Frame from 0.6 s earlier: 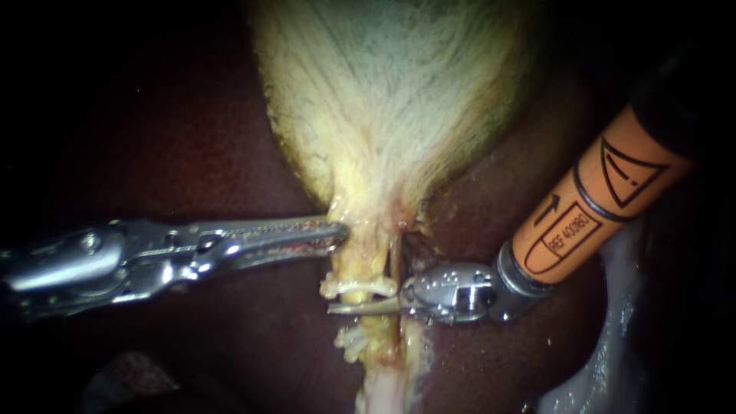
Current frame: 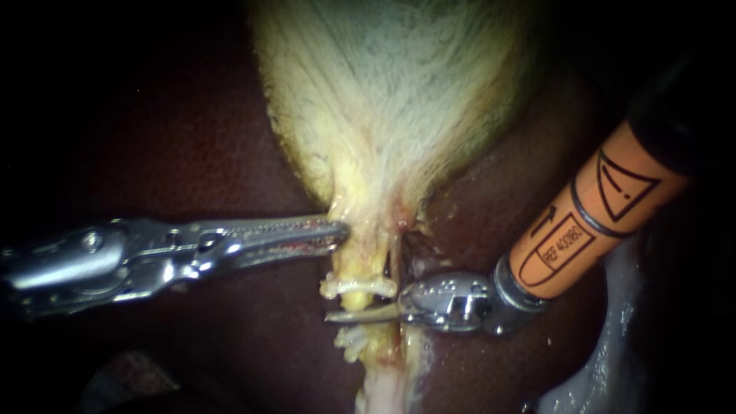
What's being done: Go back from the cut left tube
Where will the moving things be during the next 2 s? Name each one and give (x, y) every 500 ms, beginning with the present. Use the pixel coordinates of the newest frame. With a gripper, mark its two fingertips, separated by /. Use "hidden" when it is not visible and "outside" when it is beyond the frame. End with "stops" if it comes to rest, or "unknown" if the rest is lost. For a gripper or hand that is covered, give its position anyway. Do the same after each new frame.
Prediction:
left gripper: (348, 228)/(346, 238) (348, 226)/(346, 236) (353, 224)/(350, 235) (359, 221)/(356, 234) (366, 218)/(362, 233)
right gripper: (327, 315)/(324, 319) (333, 313)/(335, 344) (362, 298)/(368, 344) (404, 274)/(415, 327) (447, 249)/(462, 310)

